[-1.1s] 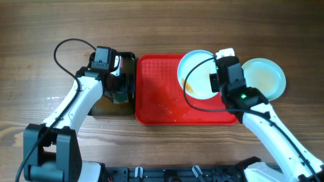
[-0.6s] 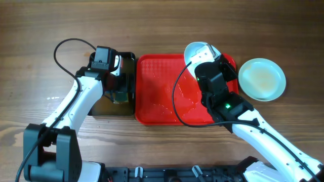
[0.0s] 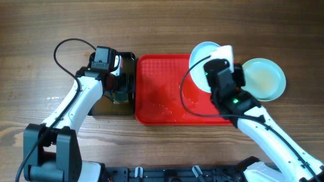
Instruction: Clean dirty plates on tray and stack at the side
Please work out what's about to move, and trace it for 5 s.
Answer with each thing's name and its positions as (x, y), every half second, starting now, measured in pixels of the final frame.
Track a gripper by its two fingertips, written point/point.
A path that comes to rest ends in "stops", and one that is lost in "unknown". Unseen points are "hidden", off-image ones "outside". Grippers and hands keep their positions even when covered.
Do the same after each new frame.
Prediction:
pale blue plate: (209, 67) (253, 69) (262, 77) stops
robot's left gripper: (111, 86)/(134, 85) (111, 86)/(134, 85) (111, 86)/(134, 85) (100, 91)/(123, 84) (95, 97)/(121, 94) (92, 98)/(119, 96) (92, 98)/(119, 96) (92, 98)/(119, 96) (92, 98)/(119, 96) (92, 98)/(119, 96) (91, 102)/(118, 100)
robot's right gripper: (231, 64)/(232, 64) (271, 79)/(271, 80) (273, 84)/(282, 94) (219, 77)/(241, 80) (227, 84)/(255, 82) (223, 85)/(251, 84) (227, 89)/(255, 87) (230, 91)/(259, 86) (223, 96)/(251, 90) stops

